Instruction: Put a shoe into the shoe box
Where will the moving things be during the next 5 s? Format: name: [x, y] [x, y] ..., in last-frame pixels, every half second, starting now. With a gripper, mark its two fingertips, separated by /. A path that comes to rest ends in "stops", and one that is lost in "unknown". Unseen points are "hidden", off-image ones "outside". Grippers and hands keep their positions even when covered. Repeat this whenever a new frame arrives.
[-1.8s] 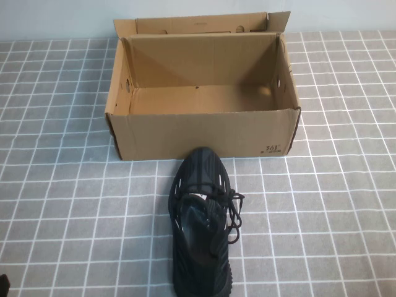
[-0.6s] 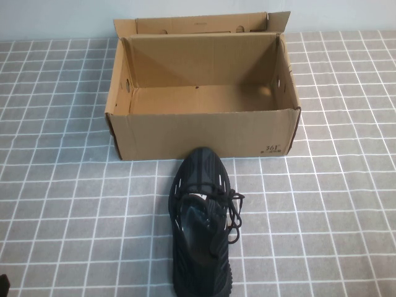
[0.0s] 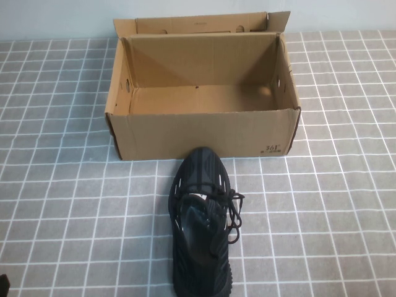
black sneaker: [201, 225] [201, 225] [201, 225] [201, 225] [201, 225] [201, 225] [215, 219] [228, 197] [227, 181] [212, 152] [191, 122]
robot's left gripper: outside outside outside outside outside outside outside outside outside outside [20, 166]/[20, 166]
robot's right gripper: outside outside [272, 220]/[272, 220] [189, 223]/[195, 197] [189, 213]/[194, 185] [191, 202]/[193, 193] [208, 194]/[208, 194] [230, 122]/[231, 121] [228, 113]/[228, 112] [215, 96]/[215, 95] [197, 62]/[198, 62]

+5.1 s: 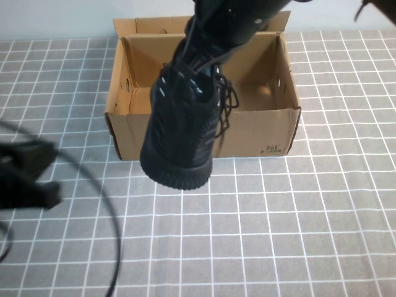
black sneaker: [186, 116] [199, 95] [202, 94] [206, 93] [215, 86] [208, 83] [193, 51] [195, 39] [194, 39] [199, 44] [191, 29]
robot's left gripper: [49, 150]/[49, 150] [164, 94]/[166, 95] [172, 76]/[211, 106] [186, 93]/[207, 109] [194, 100]/[197, 102] [189, 100]/[191, 102] [162, 31]/[164, 33] [152, 3]/[153, 5] [159, 21]/[160, 22] [163, 35]/[163, 36] [156, 8]/[157, 10]
robot's right gripper: [190, 59]/[190, 58] [201, 43]/[201, 43] [198, 44]/[199, 43] [199, 45]/[199, 44] [200, 46]/[201, 46] [198, 32]/[218, 19] outside outside outside outside outside

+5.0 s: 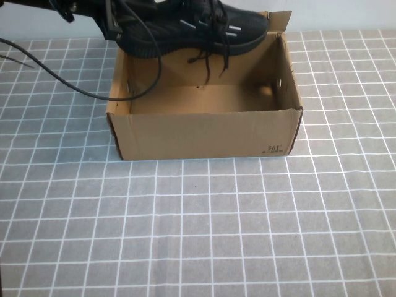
black sneaker: [191, 29] [199, 45] [205, 67] [210, 81] [211, 78] [207, 85] [204, 91] stops
robot's left gripper: [156, 8]/[157, 10] [169, 21]/[169, 23] [181, 47]/[181, 49] [184, 61]/[185, 63] [182, 58]/[182, 60] [177, 42]/[183, 59] [171, 20]/[177, 25] [163, 48]/[172, 50] [148, 53]/[161, 57] [138, 58]/[160, 63] [145, 72]/[164, 76]

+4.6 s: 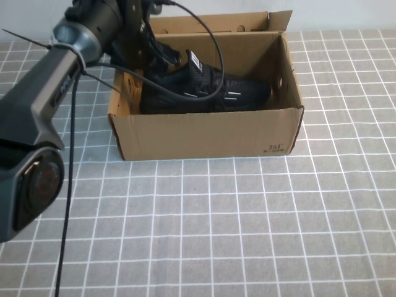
robot's left gripper: [140, 65]/[162, 69] [145, 73]/[165, 77] [154, 76]/[156, 77] [162, 64]/[163, 65] [166, 58]/[167, 58] [160, 61]/[163, 62] [146, 56]/[166, 63] [129, 17]/[140, 20] outside outside [14, 197]/[14, 197]

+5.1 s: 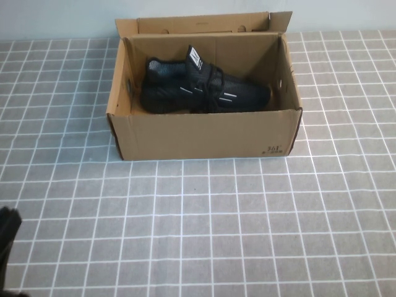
robot's left gripper: [12, 214]/[12, 214] [35, 267]/[35, 267] [38, 277]/[38, 277] [38, 277]/[39, 277] [39, 278]/[39, 278] [39, 279]/[39, 279] [39, 279]/[39, 279] [22, 264]/[22, 264] [1, 283]/[1, 283] stops

